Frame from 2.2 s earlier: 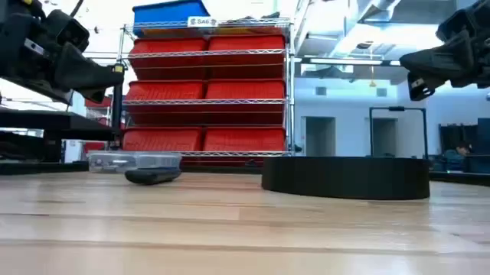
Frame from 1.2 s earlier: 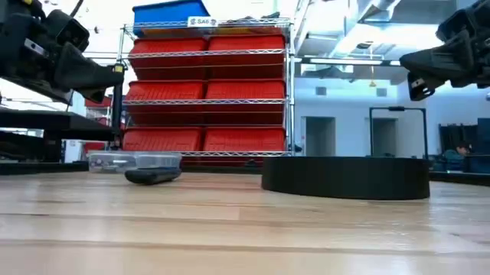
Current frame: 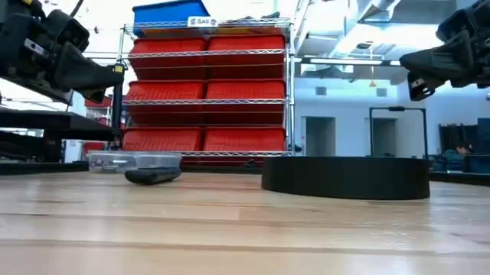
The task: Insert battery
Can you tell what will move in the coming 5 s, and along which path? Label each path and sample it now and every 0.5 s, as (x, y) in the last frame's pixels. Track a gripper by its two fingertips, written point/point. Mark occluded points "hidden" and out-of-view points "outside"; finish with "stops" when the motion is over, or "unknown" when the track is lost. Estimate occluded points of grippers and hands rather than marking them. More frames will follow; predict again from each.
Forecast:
left gripper: (124, 79)/(122, 76) (124, 79)/(122, 76) (124, 79)/(122, 76) (124, 79)/(122, 76) (123, 76)/(124, 73) (129, 31)/(130, 28) (149, 70)/(153, 67) (169, 97)/(181, 80) (168, 97)/(187, 77) (155, 128)/(180, 116) (144, 161)/(173, 159)

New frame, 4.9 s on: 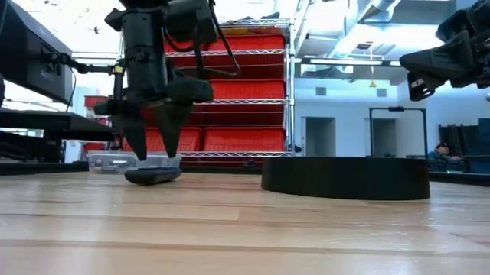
black TV remote: (153, 176) (153, 175) (152, 174) (152, 173) (165, 169) (189, 146) (215, 113) (247, 43) hidden hidden hidden
left gripper: (142, 160)/(172, 157) (150, 167)/(178, 166) (151, 173)/(175, 176) (149, 176)/(170, 182) (164, 167)/(181, 173) (189, 142)/(202, 147) (212, 109)/(225, 112) (241, 40)/(257, 39) outside outside outside
right gripper: (400, 60)/(401, 63) (400, 60)/(401, 63) (400, 60)/(401, 63) (400, 60)/(401, 63) (400, 60)/(401, 63) (400, 60)/(401, 63) (400, 60)/(401, 63) (401, 36)/(403, 39) outside outside outside

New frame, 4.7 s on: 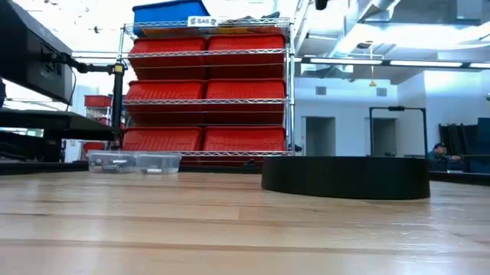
right gripper: outside outside outside outside outside outside outside outside (274, 2)/(274, 6) (280, 10)/(281, 18) (284, 17)/(286, 29)

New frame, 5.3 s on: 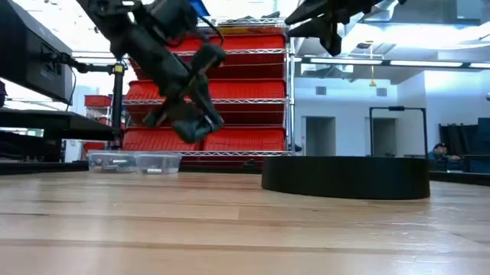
black TV remote: (197, 127) (194, 164) (193, 176) stops
left gripper: (201, 128)/(220, 125) (201, 163)/(220, 160) (189, 173)/(207, 170) (175, 107)/(191, 101) (158, 113)/(170, 109) (161, 140)/(169, 138) (159, 150)/(166, 150) (158, 152)/(165, 152) (156, 153)/(163, 153) (154, 155)/(159, 154) (152, 156)/(156, 156)
right gripper: (285, 21)/(287, 34) (288, 21)/(290, 34) (289, 23)/(292, 35) (290, 25)/(292, 37) (284, 57)/(287, 66) (286, 83)/(288, 89) (294, 99)/(297, 104) (298, 105)/(301, 110) stops

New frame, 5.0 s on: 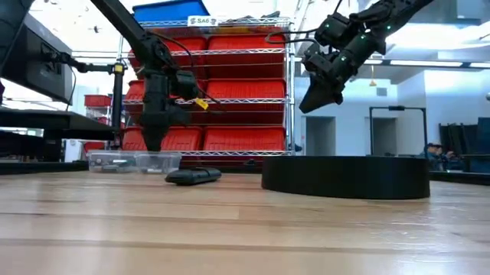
small silver battery: (154, 171) (153, 171) (152, 170) (156, 152) (183, 95) hidden hidden hidden hidden hidden hidden
left gripper: (152, 156)/(156, 156) (149, 164)/(153, 163) (147, 172)/(151, 171) (152, 154)/(155, 154) (178, 97)/(182, 95) (216, 43)/(219, 42) (247, 0)/(249, 0) (252, 0)/(254, 0) (257, 0)/(259, 0) (257, 2)/(259, 1) (253, 7)/(254, 4)
right gripper: (299, 108)/(302, 112) (300, 109)/(304, 114) (301, 111)/(305, 115) (301, 111)/(305, 115) (291, 96)/(294, 100) (271, 52)/(274, 58) (256, 16)/(258, 24) (255, 9)/(257, 15) (254, 3)/(256, 7) stops

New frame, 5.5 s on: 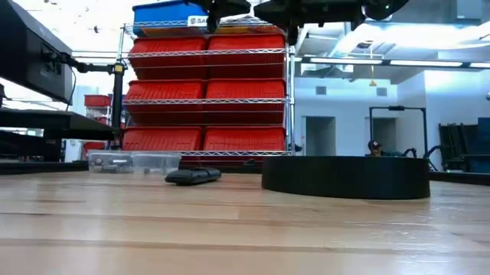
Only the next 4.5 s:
left gripper: (250, 11)/(250, 6) (255, 5)/(256, 2) (260, 2)/(260, 0) (264, 4)/(264, 1) (267, 5)/(267, 2) outside outside outside outside outside

